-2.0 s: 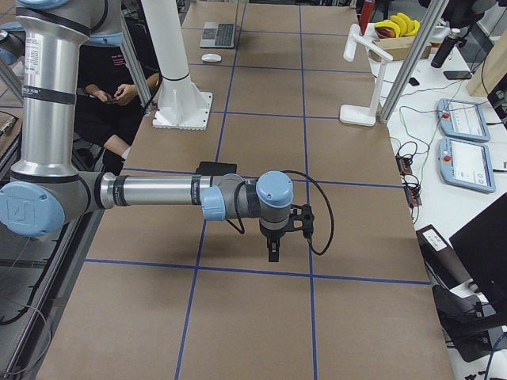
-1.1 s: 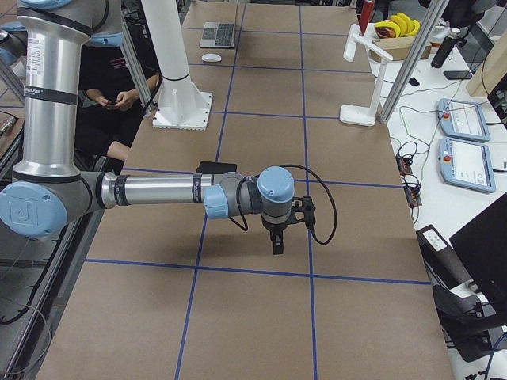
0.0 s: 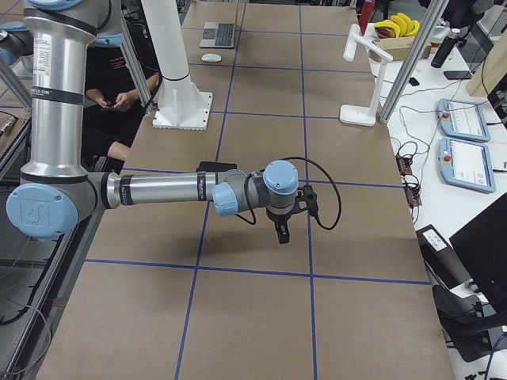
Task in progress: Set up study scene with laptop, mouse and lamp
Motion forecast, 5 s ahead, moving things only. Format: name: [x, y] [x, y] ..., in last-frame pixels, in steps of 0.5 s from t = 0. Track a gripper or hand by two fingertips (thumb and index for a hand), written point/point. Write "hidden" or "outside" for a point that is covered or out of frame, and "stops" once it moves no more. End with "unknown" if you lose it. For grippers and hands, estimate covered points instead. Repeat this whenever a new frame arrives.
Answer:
hand on the right: [116, 101]/[112, 108] [116, 101]/[112, 109] [116, 102]/[112, 110] [117, 105]/[116, 112] stops
robot's left gripper: outside [258, 1]/[247, 1] [251, 2]/[240, 0] [251, 3]/outside [249, 7]/[236, 3] [246, 10]/[235, 6] [243, 11]/[235, 7] [242, 12]/[234, 8] [241, 13]/[233, 9] stops

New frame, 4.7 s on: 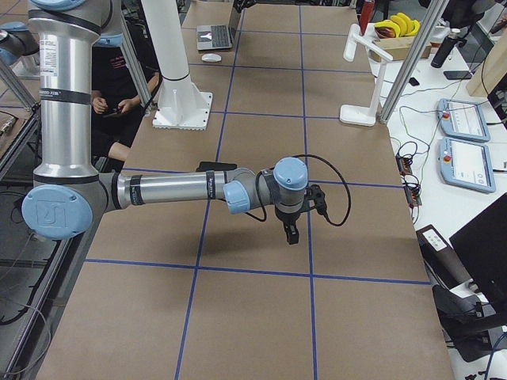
grey laptop: [219, 32] [220, 33] [221, 33] [232, 31] [246, 32] [260, 34] [274, 36] [278, 42] [281, 49] [284, 56] [288, 66]
robot's left gripper: [238, 12]/[236, 11] [239, 10]/[237, 10] [241, 8]/[240, 7] [250, 4]/[249, 3] outside outside outside [288, 10]/[287, 10] [289, 14]/[288, 14] [297, 15]/[296, 15] [305, 30]/[304, 30]
robot's right gripper: [283, 216]/[290, 240] [282, 216]/[289, 240] [282, 216]/[289, 240] [282, 218]/[289, 242] [281, 221]/[287, 246] [281, 222]/[287, 247] [278, 226]/[284, 250] [277, 230]/[282, 254] [276, 230]/[281, 255] [273, 233]/[277, 258] [271, 238]/[274, 264]

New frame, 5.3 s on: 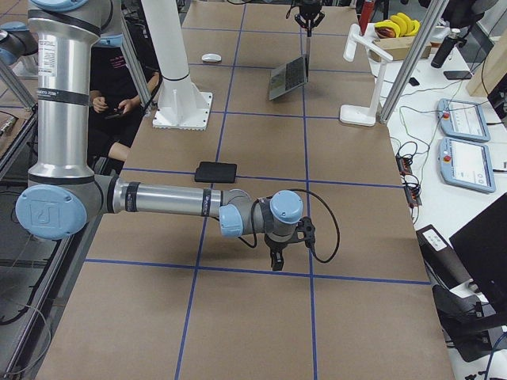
grey laptop: [291, 74] [288, 76] [286, 79] [287, 82] stops
robot's left gripper: [309, 36]/[308, 36] [308, 43]/[307, 43] [306, 49]/[305, 49] [307, 55]/[306, 55] [304, 59]/[303, 59] [307, 58]/[301, 59] [305, 43]/[295, 45] [289, 15]/[275, 22] outside/[272, 4] [271, 4]/[266, 11] [270, 5]/[265, 12]
robot's right gripper: [271, 239]/[274, 265] [271, 239]/[274, 265] [272, 238]/[275, 264] [273, 238]/[276, 263] [273, 238]/[277, 263] [273, 237]/[277, 262] [276, 234]/[280, 259] [278, 189]/[281, 213] [242, 157]/[246, 178] [221, 151]/[223, 171] [222, 163]/[223, 182]

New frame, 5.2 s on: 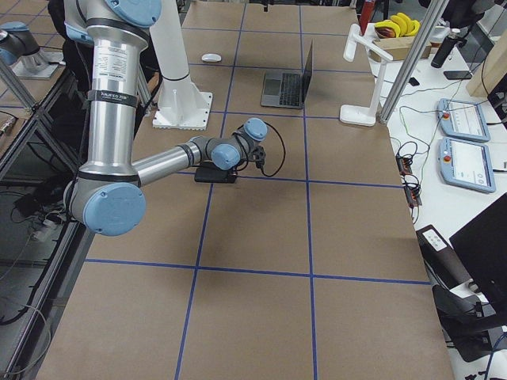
black mouse pad: [215, 173] [215, 173] [215, 173] [215, 173] [215, 173] [217, 172] [224, 167] [232, 162] [247, 155] [270, 146] [293, 137]
robot's right gripper: [225, 162]/[225, 181] [221, 164]/[221, 182] [219, 166]/[219, 180] [217, 168]/[217, 181] [215, 170]/[216, 183] [214, 173]/[214, 181] [216, 175]/[216, 177] [224, 167]/[224, 168] [245, 153]/[245, 154] [271, 138]/[272, 138] [291, 128]/[292, 129]

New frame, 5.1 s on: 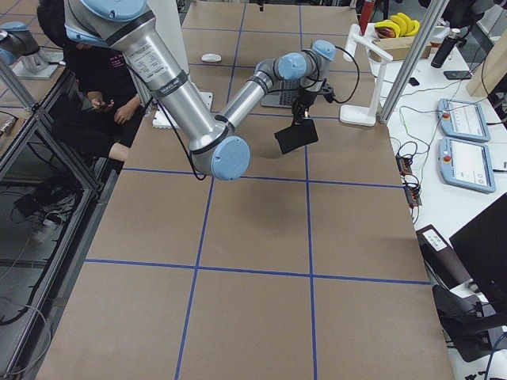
black mouse pad: [296, 136] [293, 126] [290, 119] [286, 137] [284, 145] stops
robot's left gripper: [266, 4]/[260, 11] [266, 4]/[261, 11] [266, 4]/[261, 11] [266, 4]/[261, 11] [264, 7]/[262, 14] [259, 16]/[258, 22] [247, 26]/[247, 33] [234, 37]/[234, 44] [223, 43]/[222, 51] [219, 49]/[218, 57] [215, 50]/[213, 58]
robot's right gripper: [293, 127]/[293, 128] [295, 116]/[295, 117] [289, 107]/[289, 108] [287, 105]/[290, 111] [289, 99]/[295, 113] [289, 106]/[297, 120] [287, 107]/[295, 122] [284, 114]/[292, 129] stops

